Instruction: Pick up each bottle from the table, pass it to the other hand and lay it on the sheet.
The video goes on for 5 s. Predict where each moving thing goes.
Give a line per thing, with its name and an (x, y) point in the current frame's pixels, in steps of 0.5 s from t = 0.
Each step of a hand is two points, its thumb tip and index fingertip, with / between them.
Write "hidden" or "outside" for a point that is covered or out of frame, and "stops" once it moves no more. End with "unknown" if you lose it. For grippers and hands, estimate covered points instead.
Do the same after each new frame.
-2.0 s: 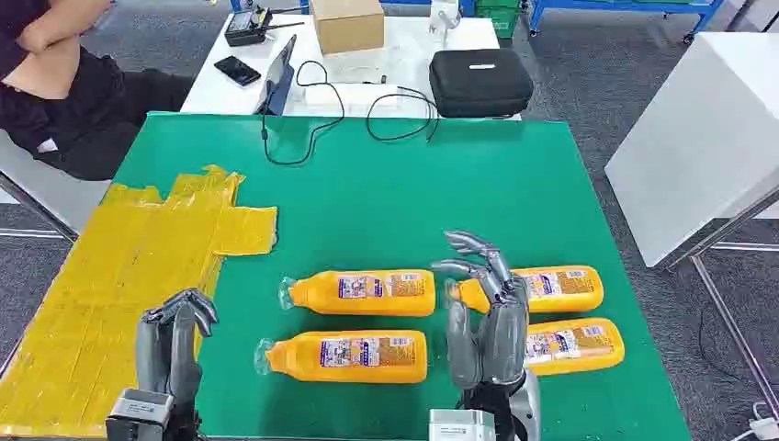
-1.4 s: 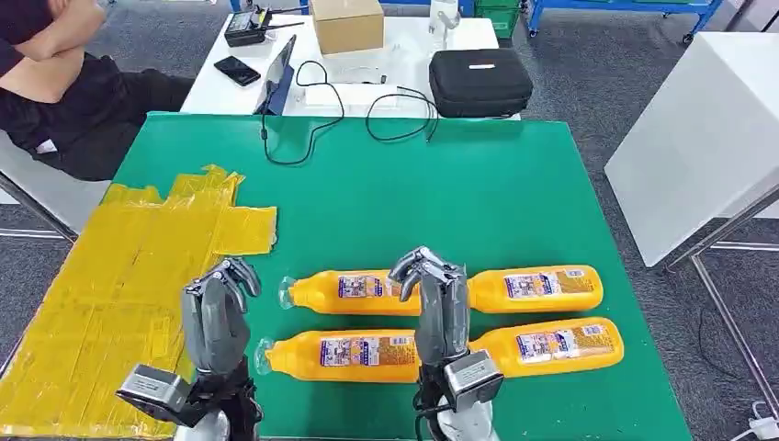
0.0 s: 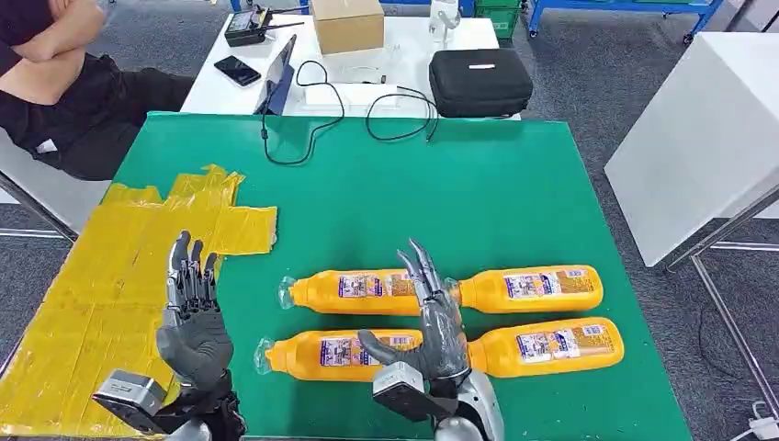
orange detergent bottle: (342, 356) (342, 356) (342, 356) (339, 353) (332, 344) (328, 331) (327, 331) (325, 329) (323, 333) (322, 337) (320, 341)
orange detergent bottle: (358, 292) (358, 292) (358, 292) (357, 292) (353, 288) (349, 281) (349, 280) (346, 273) (346, 274) (346, 278) (346, 281)
left robot hand: (168, 331)/(185, 233) (160, 333)/(182, 235) (154, 335)/(179, 235) (153, 333)/(179, 234) (150, 333)/(178, 234) (145, 335)/(175, 237) (140, 337)/(171, 237) (127, 340)/(161, 235) (120, 340)/(154, 235) (113, 340)/(148, 234) (108, 340)/(142, 234)
right robot hand: (360, 334)/(399, 252) (370, 358)/(392, 277) (372, 377)/(366, 305) (363, 377)/(351, 308) (353, 369)/(342, 308) (347, 355)/(335, 318) (345, 355)/(336, 315) (345, 357)/(340, 300) (345, 359)/(341, 303) (346, 362)/(341, 308) (347, 364)/(341, 312)

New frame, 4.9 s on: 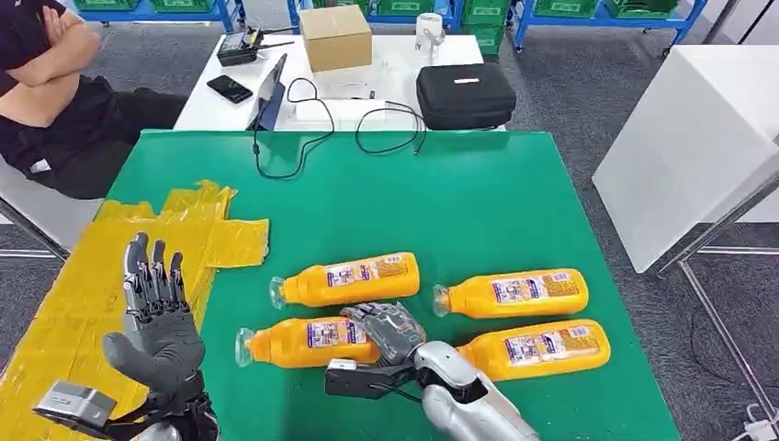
orange detergent bottle: (320, 341) (321, 342) (325, 344) (321, 359) (328, 327) (310, 283) (259, 294) (225, 317) (209, 331) (200, 340) (196, 341)
left robot hand: (108, 340)/(142, 234) (106, 340)/(142, 233) (95, 339)/(124, 239) (65, 346)/(92, 258) (138, 325)/(148, 254) (241, 333)/(214, 261) (277, 337)/(223, 271) (268, 337)/(221, 271) (259, 344)/(219, 272) (241, 346)/(226, 296) (239, 347)/(215, 303)
right robot hand: (347, 364)/(341, 312) (347, 364)/(341, 313) (356, 371)/(349, 318) (355, 397)/(351, 338) (358, 371)/(361, 310) (342, 330)/(347, 269) (301, 339)/(303, 275) (272, 362)/(270, 299) (256, 375)/(252, 314) (245, 383)/(236, 318) (241, 383)/(231, 317)

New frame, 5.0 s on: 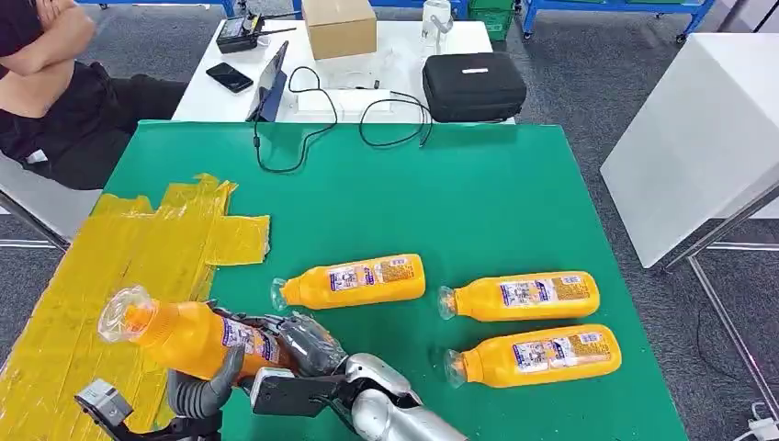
orange detergent bottle: (196, 341) (190, 329) (142, 323) (92, 308) (138, 321) (186, 322) (197, 301) (195, 302) (192, 305) stops
left robot hand: (239, 347)/(215, 303) (230, 325)/(204, 297) (186, 320)/(114, 308) (111, 335)/(62, 289) (159, 346)/(145, 293) (209, 344)/(213, 290) (225, 337)/(216, 279) (250, 351)/(238, 284) (233, 359)/(211, 281) (155, 359)/(99, 268) (92, 358)/(10, 257)
right robot hand: (241, 383)/(231, 317) (249, 381)/(252, 300) (292, 342)/(287, 274) (327, 301)/(310, 239) (331, 289)/(311, 228) (329, 287)/(310, 226) (329, 288)/(310, 229) (335, 289)/(321, 230) (344, 291)/(336, 233) (354, 294)/(352, 239) (363, 298)/(366, 246)
person's right hand: (55, 4)/(41, 0) (55, 4)/(41, 0) (55, 4)/(41, 0) (55, 4)/(41, 0) (55, 4)/(41, 0) (59, 3)/(45, 0) (65, 2)/(51, 0) (63, 2)/(50, 0) (67, 5)/(53, 0) (78, 10)/(63, 1) (99, 55)/(81, 48)

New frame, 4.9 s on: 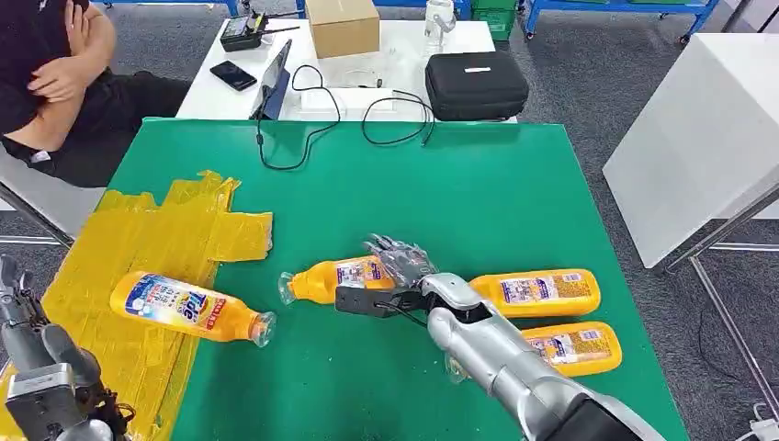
orange detergent bottle: (191, 307) (191, 307) (143, 250) (105, 182) (156, 132) (186, 102) stops
orange detergent bottle: (357, 278) (355, 286) (354, 288) (348, 284) (316, 259) (295, 242) (289, 237) (263, 245) (213, 272) (182, 301) (148, 341)
left robot hand: (92, 359)/(10, 258) (90, 354)/(12, 250) (86, 349)/(9, 246) (80, 347)/(13, 250) (67, 361)/(48, 282) (80, 370)/(72, 304) (137, 372)/(99, 303) (179, 373)/(139, 293) (190, 371)/(148, 291) (192, 370)/(147, 295) (180, 375)/(139, 293)
right robot hand: (362, 296)/(365, 244) (370, 305)/(370, 256) (371, 308)/(372, 261) (367, 306)/(369, 260) (349, 298)/(347, 237) (333, 291)/(333, 220) (322, 289)/(329, 213) (301, 298)/(304, 220) (268, 323)/(259, 245) (241, 345)/(230, 272) (214, 382)/(201, 308)
person's right hand: (86, 15)/(71, 1) (150, 215)/(121, 235) (133, 237)/(124, 265) (116, 205)/(130, 229) (177, 132)/(193, 132) (224, 95)/(241, 83) (238, 105)/(254, 94) (237, 102)/(253, 93) (240, 103)/(255, 94) stops
person's left hand: (35, 73)/(29, 86) (126, 93)/(136, 101) (144, 97)/(156, 103) (144, 94)/(157, 99) (145, 84)/(161, 85) (146, 77)/(164, 77) stops

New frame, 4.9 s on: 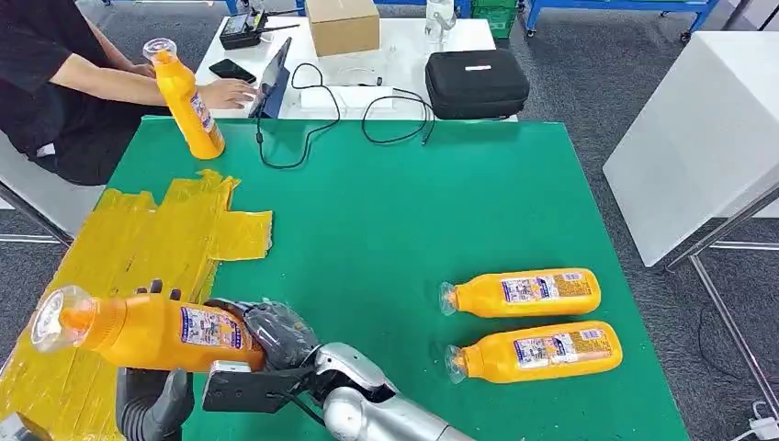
orange detergent bottle: (152, 333) (130, 376) (120, 396) (118, 398) (107, 386) (90, 369) (125, 362) (145, 362) (159, 363) (177, 348) (191, 339)
left robot hand: (181, 372)/(141, 289) (176, 390)/(130, 309) (172, 399)/(122, 339) (171, 399)/(119, 355) (161, 380)/(96, 343) (145, 355)/(67, 328) (151, 381)/(142, 326) (164, 385)/(171, 323) (180, 381)/(183, 320) (211, 369)/(197, 299) (219, 339)/(183, 274)
right robot hand: (217, 375)/(206, 302) (201, 407)/(183, 333) (193, 422)/(174, 347) (192, 423)/(174, 348) (205, 408)/(195, 327) (225, 384)/(224, 298) (284, 327)/(278, 253) (306, 310)/(297, 240) (317, 305)/(305, 236) (322, 303)/(310, 234) (329, 306)/(316, 238)
person's right hand: (242, 106)/(260, 94) (236, 108)/(252, 99) (237, 108)/(252, 98) (236, 108)/(251, 98) (234, 109)/(249, 101) (235, 111)/(250, 104) (227, 102)/(242, 89) (189, 115)/(197, 114) (144, 135)/(144, 149) (130, 141)/(126, 161) (116, 141)/(118, 159)
person's left hand: (146, 77)/(164, 77) (146, 77)/(164, 77) (146, 77)/(164, 77) (146, 78)/(164, 78) (146, 78)/(164, 78) (146, 78)/(164, 78) (145, 80)/(163, 81) (146, 83)/(163, 86) (147, 87)/(162, 91) stops

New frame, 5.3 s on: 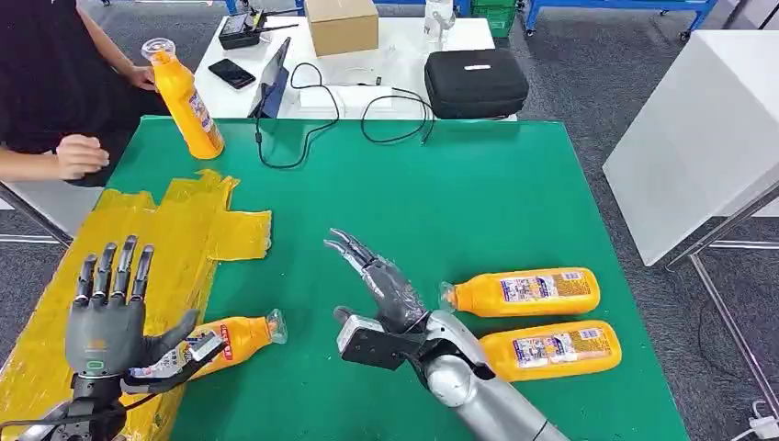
orange detergent bottle: (195, 350) (197, 351) (191, 331) (131, 251) (131, 192) (138, 158) (146, 131) (153, 104) stops
left robot hand: (196, 313)/(150, 246) (88, 378)/(24, 307) (85, 392)/(18, 308) (80, 397)/(13, 312) (84, 393)/(17, 308) (85, 392)/(18, 306) (85, 391)/(18, 305) (85, 390)/(18, 305) (92, 386)/(17, 297) (103, 379)/(17, 285) (105, 378)/(18, 284)
right robot hand: (336, 311)/(324, 241) (371, 408)/(379, 312) (463, 437)/(478, 350) (548, 431)/(583, 344) (674, 439)/(712, 346) (707, 439)/(744, 349) (716, 439)/(753, 352) (724, 439)/(761, 356) (679, 428)/(706, 341) (606, 409)/(622, 319) (599, 409)/(613, 320)
person's right hand: (97, 141)/(107, 157) (150, 296)/(131, 324) (151, 312)/(134, 329) (101, 222)/(71, 253) (99, 166)/(86, 203) (140, 141)/(137, 164) (191, 123)/(198, 128) (242, 106)/(258, 93) stops

